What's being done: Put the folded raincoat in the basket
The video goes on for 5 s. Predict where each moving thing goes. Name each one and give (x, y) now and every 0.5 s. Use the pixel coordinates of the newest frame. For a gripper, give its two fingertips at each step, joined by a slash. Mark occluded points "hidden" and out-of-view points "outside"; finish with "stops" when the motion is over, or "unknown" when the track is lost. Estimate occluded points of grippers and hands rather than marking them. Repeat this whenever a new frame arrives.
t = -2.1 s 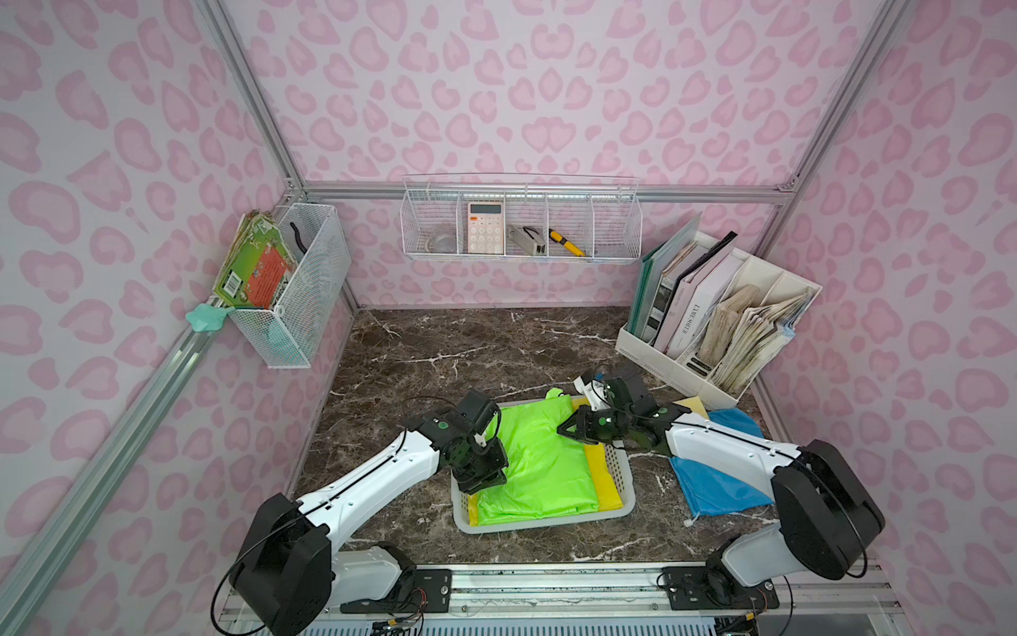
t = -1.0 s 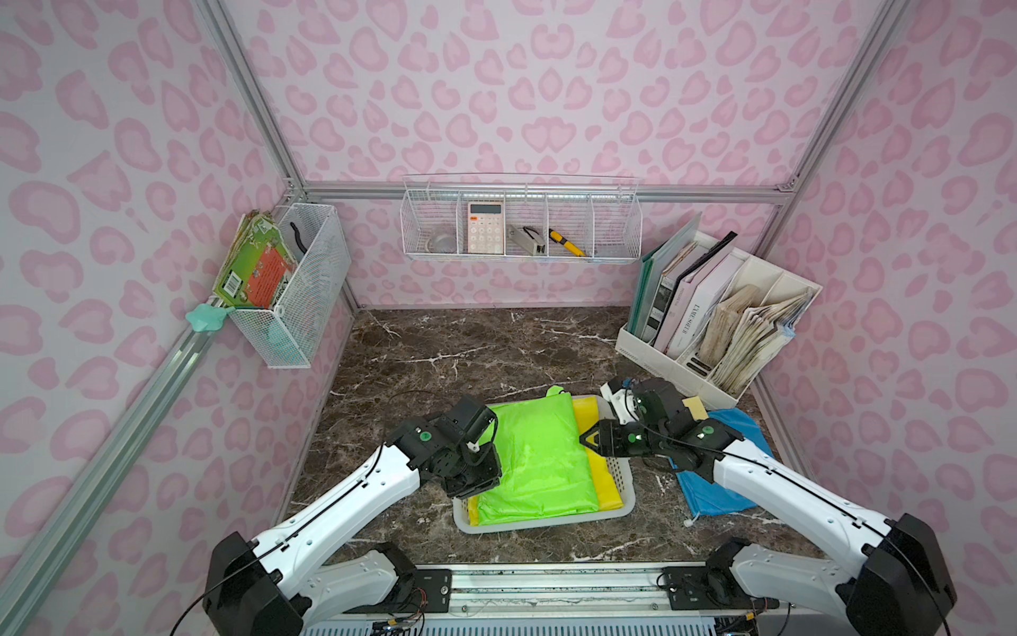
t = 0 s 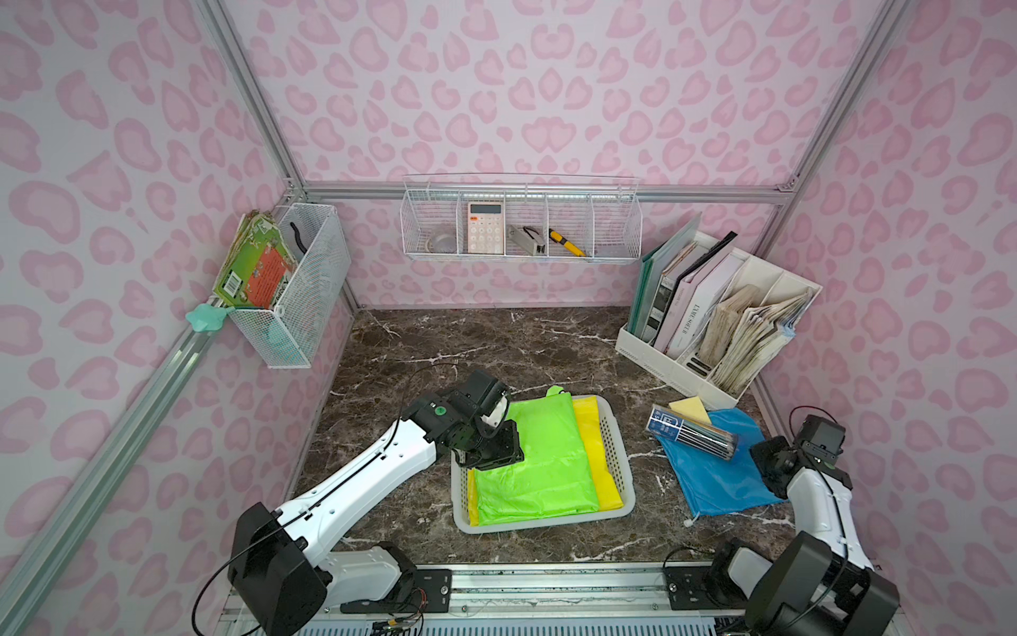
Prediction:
blue folded raincoat: (721, 463) (721, 463) (721, 463) (721, 463) (721, 463) (669, 465) (656, 466) stops
green folded raincoat: (534, 460) (534, 460) (534, 460) (534, 460) (534, 460) (516, 458) (512, 458) (477, 464) (464, 465) stops
yellow folded raincoat: (543, 461) (543, 461) (543, 461) (543, 461) (543, 461) (529, 457) (525, 456) (489, 463) (474, 465) stops
white plastic basket: (542, 464) (542, 464) (542, 464) (542, 464) (542, 464) (528, 460) (523, 460) (487, 465) (473, 467) stops
pencil tube with blue cap: (693, 432) (625, 402) (561, 374) stops
yellow sticky note pad: (690, 412) (688, 413) (686, 413) (637, 385) stops
robot's left gripper: (515, 460)/(523, 458) (518, 459)/(524, 457) (516, 461)/(522, 459) (516, 459)/(524, 457) (535, 452)/(542, 450) (543, 459)/(550, 457) (563, 454)/(570, 453) (561, 453)/(567, 451) (589, 443)/(602, 440) (588, 471)/(610, 467) (605, 477)/(613, 475)
robot's right gripper: (756, 450)/(766, 467) (690, 409)/(702, 422) (689, 416)/(703, 429) (623, 376)/(637, 383) (669, 437)/(681, 446) (599, 418)/(611, 429) (625, 429)/(639, 438) (572, 468)/(584, 472) (657, 420)/(674, 432) (677, 428)/(695, 443) (680, 428)/(699, 443)

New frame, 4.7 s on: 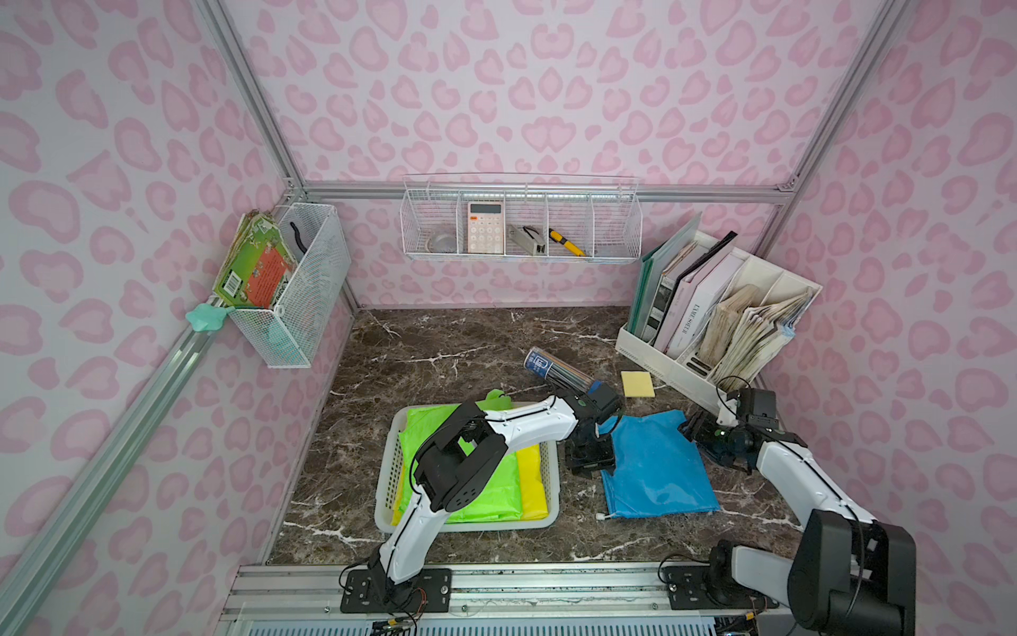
blue folded raincoat: (655, 466) (653, 467) (625, 460) (625, 461) (631, 427) (552, 415) (494, 437) (513, 449) (562, 435) (558, 429) (527, 438)
green folded raincoat: (461, 464) (461, 464) (451, 466) (451, 466) (446, 465) (445, 465) (445, 466) (473, 464) (503, 461) (512, 460) (512, 460)
yellow folded raincoat: (470, 466) (470, 466) (461, 466) (461, 466) (456, 465) (454, 464) (454, 464) (484, 463) (514, 461) stops
white plastic basket: (469, 467) (469, 467) (458, 467) (458, 467) (454, 467) (453, 467) (453, 467) (482, 466) (514, 462) stops
robot's left gripper: (593, 477)/(613, 473) (607, 474)/(608, 473) (573, 468)/(575, 468) (573, 471)/(575, 470) (578, 445)/(580, 445) (517, 400)/(520, 400) (420, 457)/(421, 457) (450, 464)/(451, 463) (527, 447)/(528, 447) (502, 429)/(503, 429) (474, 453)/(475, 452)
robot's right gripper: (680, 428)/(698, 442) (680, 428)/(699, 443) (663, 441)/(680, 455) (652, 449)/(663, 458) (665, 425)/(666, 425) (614, 388)/(615, 389) (515, 427)/(516, 428) (542, 444)/(543, 445) (621, 432)/(622, 433) (608, 408)/(609, 409) (577, 428)/(579, 428)

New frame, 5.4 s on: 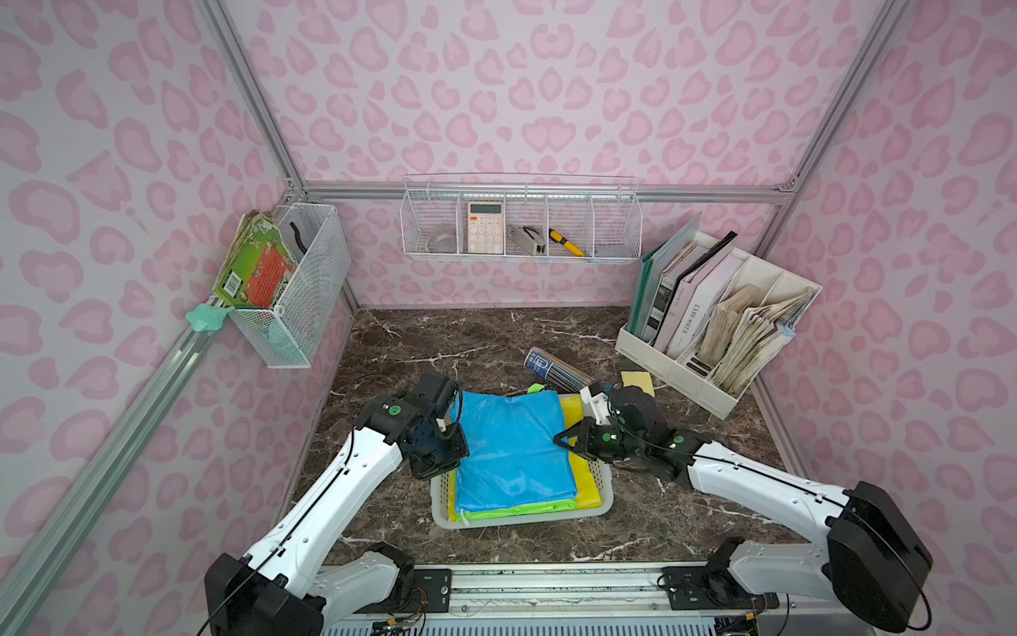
robot's left gripper: (456, 464)/(456, 463) (437, 474)/(447, 469) (432, 461)/(448, 455) (446, 464)/(460, 458) (454, 462)/(467, 456) (459, 461)/(470, 456) (464, 441)/(474, 437) (459, 446)/(466, 443) (479, 415)/(479, 415) (452, 426)/(453, 426) (469, 418)/(470, 418)
robot's right gripper: (557, 438)/(558, 439) (554, 441)/(557, 442) (555, 432)/(566, 436) (557, 456)/(559, 458) (558, 453)/(559, 454) (550, 440)/(558, 449) (551, 427)/(553, 429) (540, 418)/(541, 418) (517, 406)/(519, 406) (530, 411)/(531, 412) (518, 410)/(520, 411)

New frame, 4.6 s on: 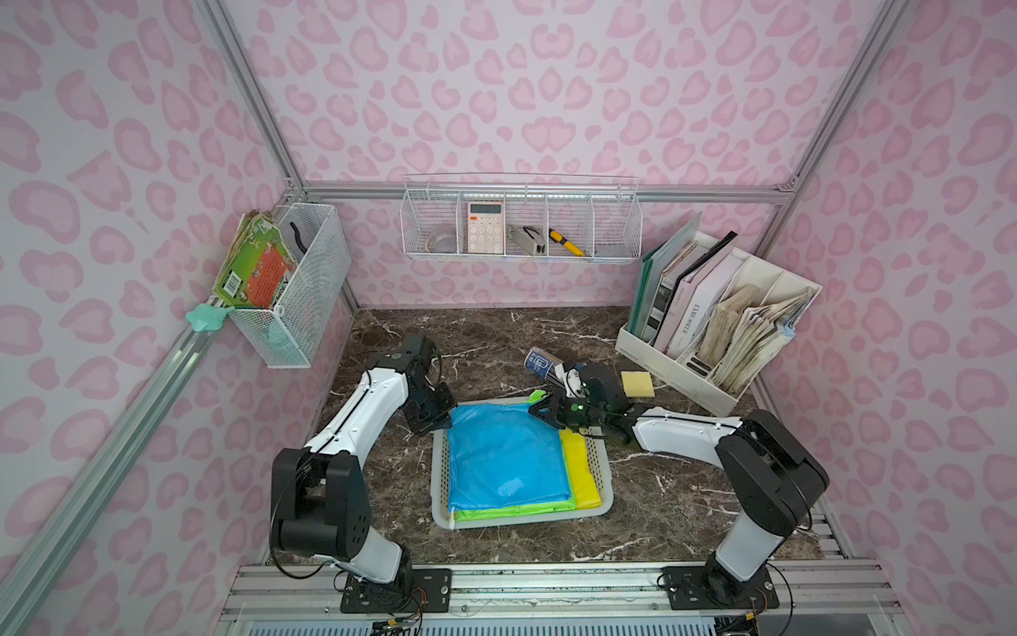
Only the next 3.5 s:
robot's left gripper: (450, 424)/(450, 424) (476, 441)/(477, 441) (466, 484)/(467, 484) (378, 433)/(413, 410) (366, 429)/(398, 411) (388, 406)/(420, 396) (397, 396)/(428, 392) (384, 390)/(418, 384)
robot's right gripper: (530, 409)/(531, 410) (519, 429)/(521, 430) (540, 464)/(542, 464) (629, 366)/(649, 372) (684, 398)/(722, 408) (697, 400)/(734, 410) (687, 394)/(729, 398) (677, 387)/(717, 386)

